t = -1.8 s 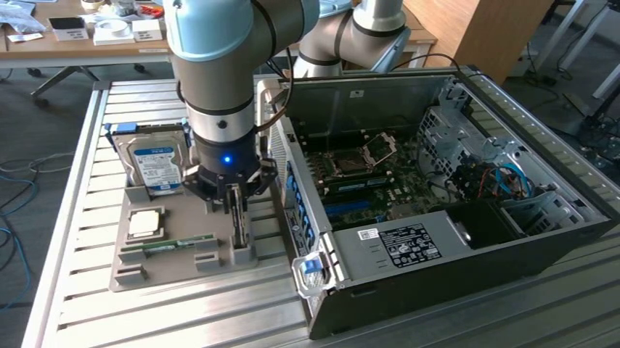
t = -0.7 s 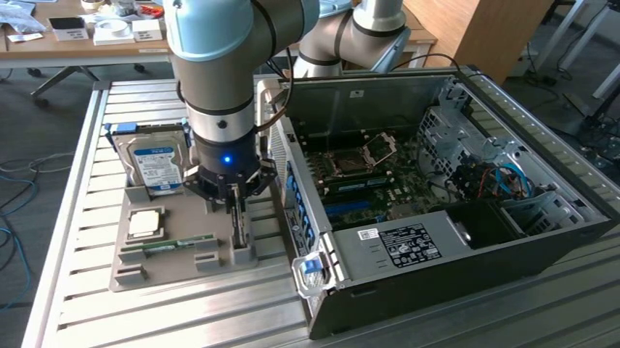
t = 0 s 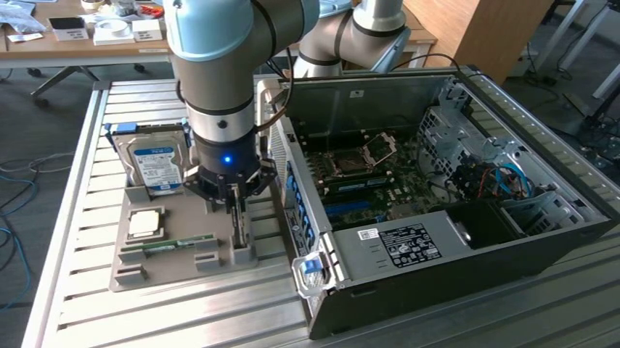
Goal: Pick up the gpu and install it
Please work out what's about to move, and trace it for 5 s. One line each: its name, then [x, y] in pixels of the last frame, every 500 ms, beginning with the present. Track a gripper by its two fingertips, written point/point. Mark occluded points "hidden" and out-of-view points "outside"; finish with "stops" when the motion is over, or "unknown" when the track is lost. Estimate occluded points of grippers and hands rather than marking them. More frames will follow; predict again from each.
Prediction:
graphics card: [238, 213] [238, 213] [238, 212] [238, 210] [237, 208] [237, 206] [236, 203] [235, 199] [235, 196] [234, 192] [234, 188]
gripper: [242, 207]/[232, 209] [242, 207]/[231, 209] [242, 207]/[231, 209] [242, 207]/[231, 208] [242, 204]/[231, 206] [241, 201]/[231, 202] [241, 197]/[230, 199] [241, 194]/[230, 195] [241, 191]/[229, 192] [240, 186]/[229, 188] [240, 182]/[228, 184]

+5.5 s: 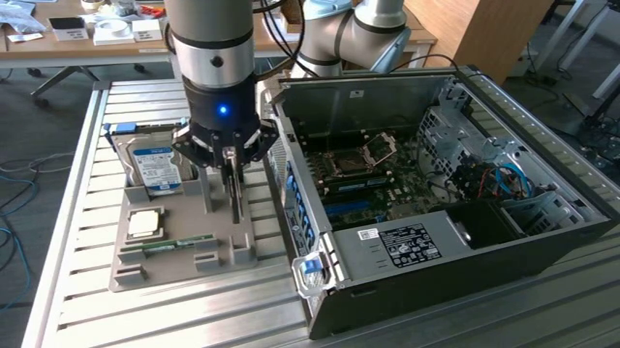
graphics card: [233, 184] [233, 179] [232, 175] [232, 170] [232, 165] [231, 161] [231, 157] [231, 152] [230, 148] [230, 143] [229, 138]
gripper: [240, 178]/[228, 180] [239, 175]/[227, 176] [239, 171]/[227, 172] [239, 166]/[226, 168] [238, 161]/[226, 163] [238, 156]/[225, 158] [237, 152]/[225, 154] [237, 149]/[224, 150] [237, 144]/[224, 146] [236, 140]/[223, 141] [236, 136]/[222, 137]

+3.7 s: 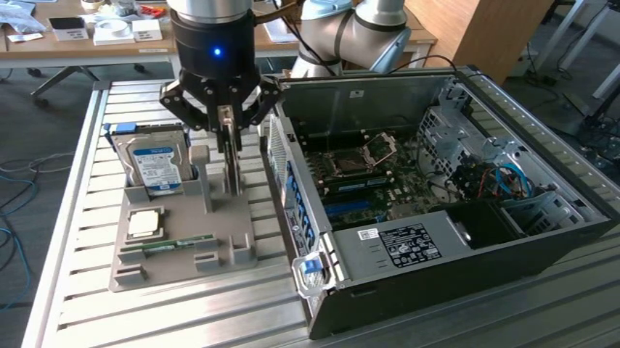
graphics card: [231, 151] [230, 146] [230, 141] [229, 136] [229, 130] [228, 126] [228, 121] [227, 115] [227, 108] [226, 102] [226, 98]
gripper: [237, 147]/[224, 149] [237, 142]/[223, 144] [236, 138]/[223, 140] [236, 133]/[222, 135] [235, 128]/[222, 129] [235, 123]/[221, 124] [235, 118]/[220, 119] [234, 113]/[220, 114] [234, 107]/[219, 108] [233, 102]/[218, 103] [233, 97]/[218, 98]

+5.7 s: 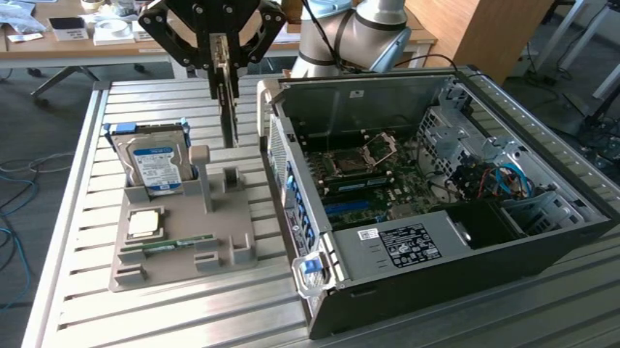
graphics card: [226, 96] [226, 94] [226, 93] [226, 92] [227, 90] [227, 88] [228, 85] [232, 84] [238, 84] [247, 84] [258, 84]
gripper: [233, 95]/[217, 96] [233, 95]/[217, 96] [233, 94]/[217, 95] [232, 88]/[217, 89] [232, 86]/[216, 87] [232, 86]/[216, 87] [234, 86]/[218, 86] [238, 85]/[223, 86] [244, 85]/[229, 86] [253, 84]/[237, 85] [262, 84]/[247, 84]

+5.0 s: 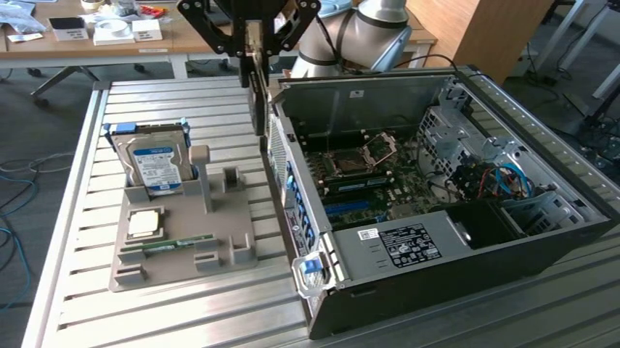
graphics card: [258, 84] [266, 84] [275, 84] [284, 84] [294, 84] [303, 84] [313, 84] [324, 84] [332, 84] [341, 83] [349, 82]
gripper: [262, 84]/[247, 84] [272, 83]/[257, 84] [280, 82]/[266, 83] [289, 82]/[274, 83] [298, 81]/[284, 82] [307, 80]/[293, 81] [316, 80]/[302, 81] [326, 79]/[312, 80] [334, 79]/[321, 79] [342, 78]/[329, 79] [350, 78]/[338, 78]

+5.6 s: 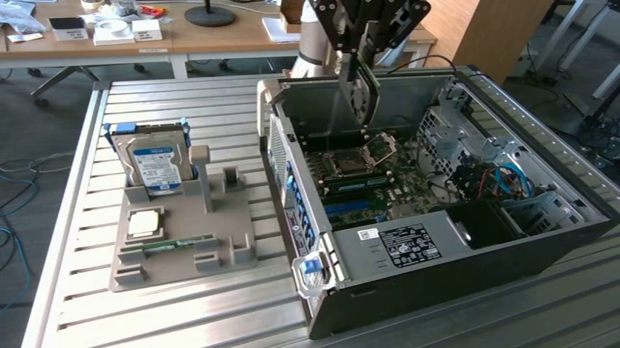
graphics card: [359, 81] [368, 81] [376, 80] [385, 79] [393, 79] [401, 79] [410, 78] [412, 78] [415, 78] [418, 78] [420, 77]
gripper: [361, 77]/[348, 78] [369, 76]/[357, 77] [378, 76]/[365, 77] [386, 75]/[374, 76] [395, 75]/[383, 75] [403, 74]/[392, 75] [411, 74]/[400, 74] [419, 73]/[408, 74] [424, 73]/[413, 74] stops

